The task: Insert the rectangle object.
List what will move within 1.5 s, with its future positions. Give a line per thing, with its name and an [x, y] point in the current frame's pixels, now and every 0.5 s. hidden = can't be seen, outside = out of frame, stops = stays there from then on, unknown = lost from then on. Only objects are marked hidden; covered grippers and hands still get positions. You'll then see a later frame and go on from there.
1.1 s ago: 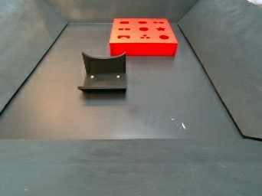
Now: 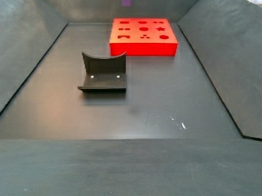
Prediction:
purple rectangular peg: [126, 2] [122, 7] [123, 10] [124, 11]

